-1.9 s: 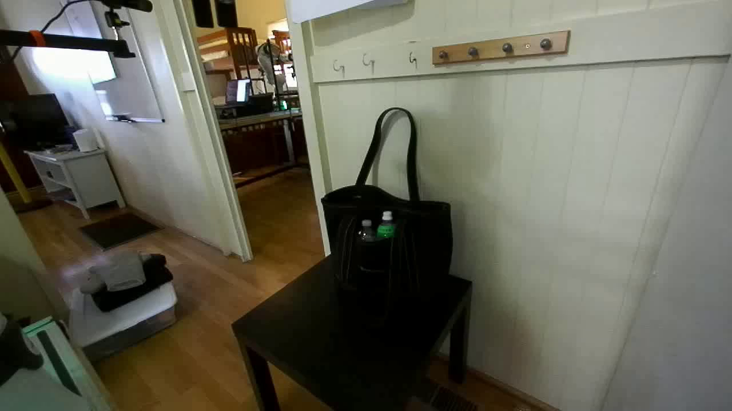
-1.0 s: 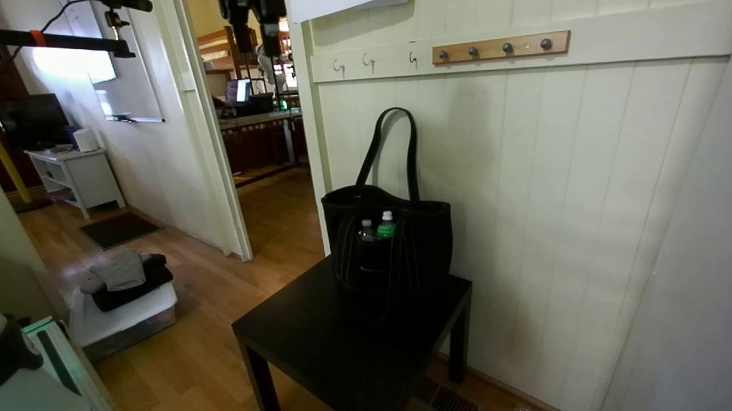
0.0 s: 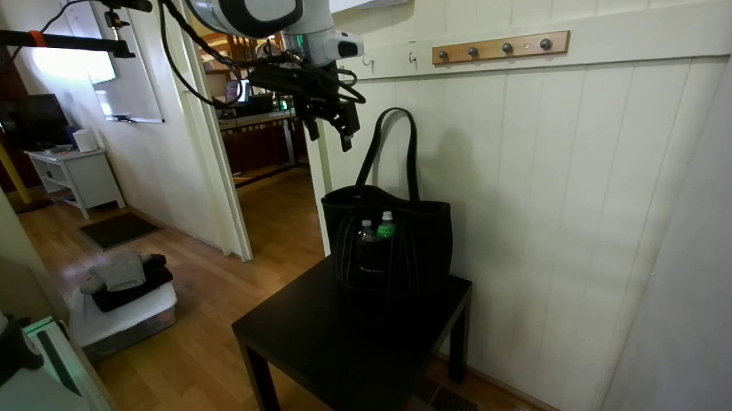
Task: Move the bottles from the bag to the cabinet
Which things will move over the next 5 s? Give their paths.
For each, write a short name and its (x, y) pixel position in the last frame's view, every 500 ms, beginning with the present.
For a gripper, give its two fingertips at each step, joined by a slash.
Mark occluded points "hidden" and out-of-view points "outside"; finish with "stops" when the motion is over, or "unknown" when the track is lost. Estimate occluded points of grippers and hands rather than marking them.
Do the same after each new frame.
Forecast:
gripper: (347, 150)/(317, 140) (363, 174)/(335, 163) (365, 180)/(337, 169) (368, 189)/(342, 177) (379, 203)/(355, 193) (378, 214)/(356, 204) (378, 221)/(356, 212) (380, 224)/(359, 215) (382, 226)/(361, 218) (383, 226)/(362, 217) (379, 229)/(365, 223)

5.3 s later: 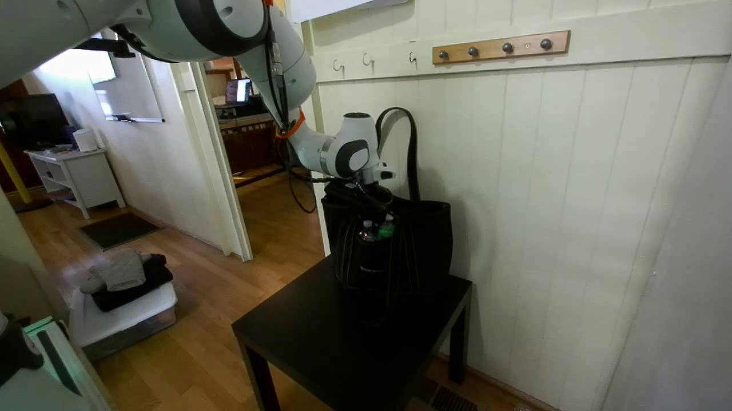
clear water bottle: (368, 251) (368, 251) (368, 252) (368, 253) (368, 253) (368, 253) (368, 253) (368, 253) (367, 251) (366, 238) (364, 221)
gripper: (376, 230)/(366, 225) (376, 229)/(367, 225) (376, 227)/(368, 223) (374, 226)/(373, 225) (377, 228)/(364, 222) (373, 229)/(365, 226) (375, 229)/(364, 225) (373, 228)/(364, 225) (372, 228)/(365, 225) (372, 213)/(364, 210) (369, 193)/(361, 191)

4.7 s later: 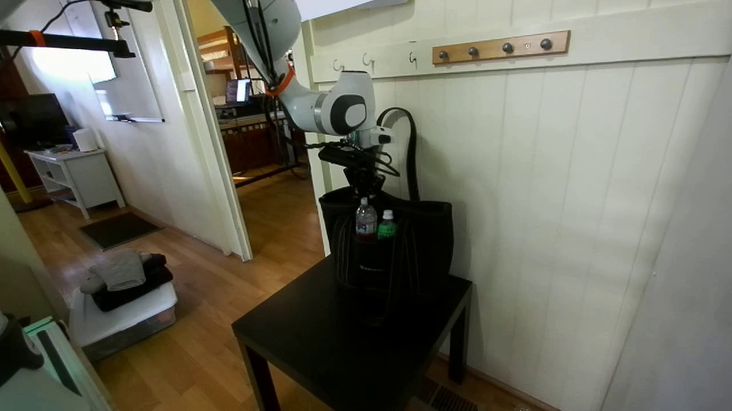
clear water bottle: (366, 231) (362, 213) (351, 202) (330, 204) (308, 219) (306, 231) (305, 242) (305, 253) (306, 263) (308, 272) (312, 279)
gripper: (371, 203)/(363, 201) (367, 184)/(358, 182) (355, 170)/(346, 169) (335, 172)/(325, 170) (313, 188)/(303, 186) (304, 208)/(294, 206) (310, 219)/(300, 218) (310, 222)/(301, 220) (310, 235)/(301, 233) (313, 245)/(304, 243) (318, 256)/(308, 256)

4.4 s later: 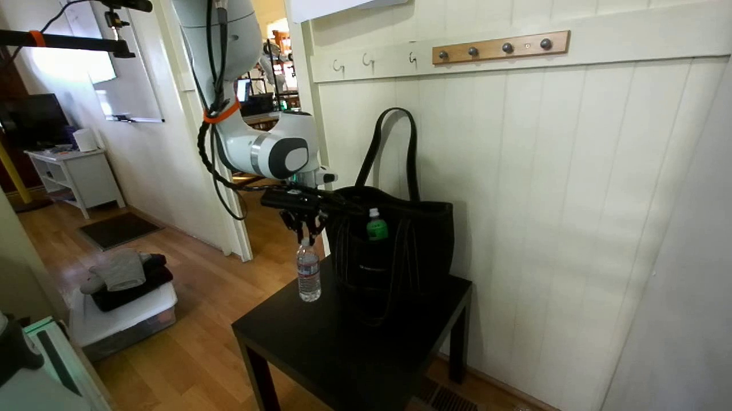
clear water bottle: (308, 271) (311, 277) (315, 284) stops
gripper: (313, 243)/(303, 241) (317, 255)/(307, 254) (321, 260)/(311, 259) (329, 254)/(304, 254) (334, 237)/(306, 236) (354, 214)/(326, 213) (370, 208)/(343, 208) (376, 211)/(349, 213) (382, 212)/(355, 215) (381, 213)/(362, 216) (377, 213)/(367, 215)

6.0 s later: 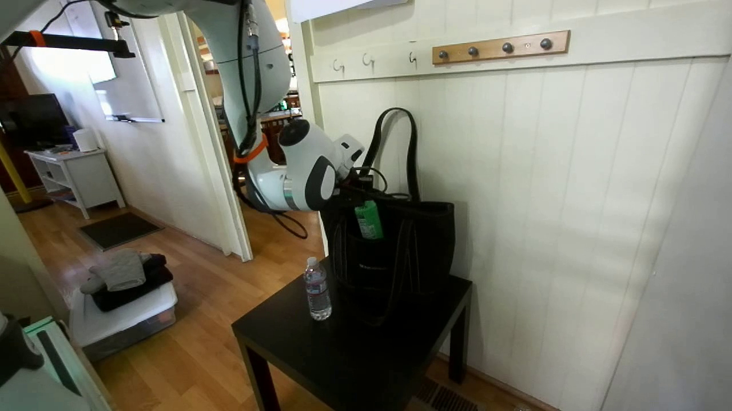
green bottle with white cap: (371, 225) (375, 209) (371, 205) (358, 215) (349, 224) (357, 235) (364, 266) (371, 287) (381, 299) (389, 310) (393, 314)
gripper: (367, 193)/(356, 194) (369, 180)/(358, 181) (366, 173)/(355, 172) (353, 177)/(342, 175) (347, 191)/(337, 188) (359, 202)/(350, 196) (369, 238)/(361, 229) (378, 260)/(371, 250) (389, 271)/(381, 262) (397, 282)/(389, 274) (400, 286)/(392, 278)

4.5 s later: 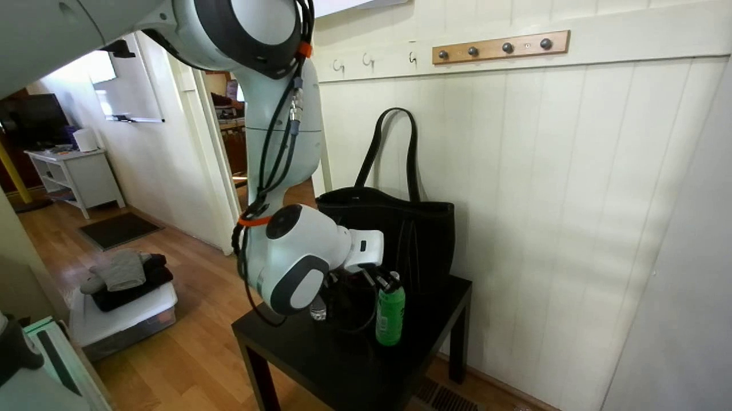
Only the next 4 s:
gripper: (397, 283)/(389, 274) (401, 285)/(392, 277) (403, 286)/(387, 273) (402, 281)/(380, 264) (396, 261)/(374, 245) (376, 243)/(352, 228) (357, 238)/(333, 221) (344, 242)/(321, 225) (339, 245)/(316, 229)

